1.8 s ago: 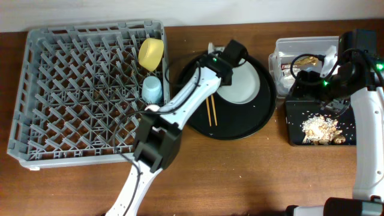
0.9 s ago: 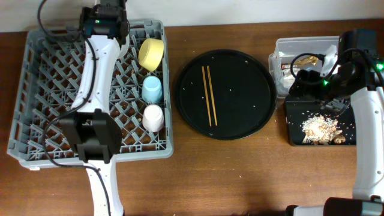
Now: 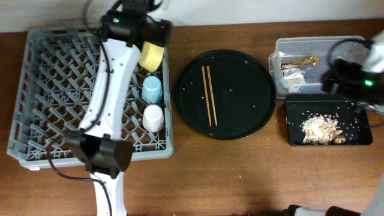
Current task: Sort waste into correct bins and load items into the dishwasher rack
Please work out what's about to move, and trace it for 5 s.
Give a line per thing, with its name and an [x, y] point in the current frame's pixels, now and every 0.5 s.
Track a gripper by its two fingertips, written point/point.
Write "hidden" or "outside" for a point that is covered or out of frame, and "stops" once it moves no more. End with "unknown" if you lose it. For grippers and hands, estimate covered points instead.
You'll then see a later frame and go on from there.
wooden chopstick: [212, 95] [212, 95] [212, 95] [212, 95] [212, 95] [212, 95] [212, 95] [212, 95] [213, 94] [204, 86] [145, 94]
robot's left gripper: [147, 24]/[169, 33] [219, 79]/[233, 84] [211, 75]/[225, 78] [209, 75]/[222, 76] [204, 65]/[219, 64] [200, 69]/[219, 71] [203, 77]/[218, 79] [207, 85]/[216, 84] [212, 85]/[220, 84] [214, 76]/[214, 76] [133, 70]/[133, 70]
robot's right gripper: [324, 79]/[359, 94] [360, 89]/outside stops

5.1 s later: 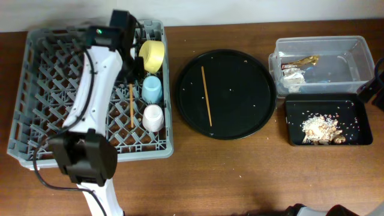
wooden chopstick: [131, 97] [140, 115] stops
wooden chopstick: [206, 96] [206, 96] [207, 96] [203, 96] [175, 98] [146, 99] [141, 99] stops
robot's left gripper: [131, 80]/[131, 80] [142, 70]/[164, 69] [192, 84]/[204, 83] [200, 92]/[210, 91] [189, 69]/[189, 69] [139, 80]/[140, 80] [114, 66]/[142, 65] [95, 61]/[135, 58] stops
robot's right gripper: [360, 89]/outside [360, 89]/outside [360, 89]/outside [360, 89]/outside [360, 89]/outside [360, 89]/outside [360, 89]/outside [350, 87]/outside [296, 96]/[333, 98] [274, 130]/[305, 130] [274, 130]/[305, 130]

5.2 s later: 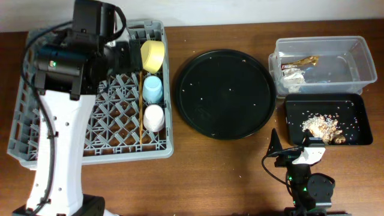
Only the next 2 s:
robot's left gripper: [95, 57]/[134, 54] [96, 119]/[128, 112] [92, 139]/[125, 135] stops

